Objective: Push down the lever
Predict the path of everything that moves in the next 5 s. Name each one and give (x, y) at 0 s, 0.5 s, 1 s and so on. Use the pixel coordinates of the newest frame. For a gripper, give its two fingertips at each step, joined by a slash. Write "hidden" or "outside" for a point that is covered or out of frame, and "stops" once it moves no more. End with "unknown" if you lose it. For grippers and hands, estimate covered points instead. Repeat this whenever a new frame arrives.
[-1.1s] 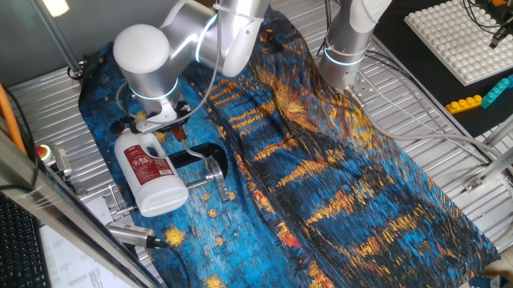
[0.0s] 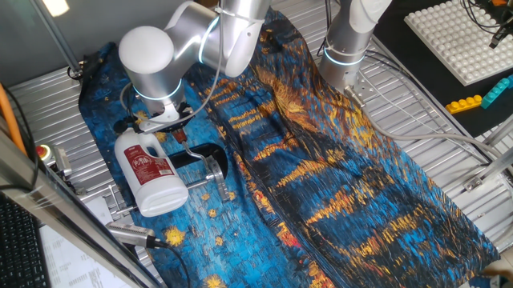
gripper: (179, 129)/(173, 132) (179, 129)/(173, 132) (179, 129)/(173, 132) (179, 129)/(173, 132) (180, 122)/(180, 122) (174, 126)/(174, 126) (172, 127)/(172, 127) (172, 128)/(172, 128) stops

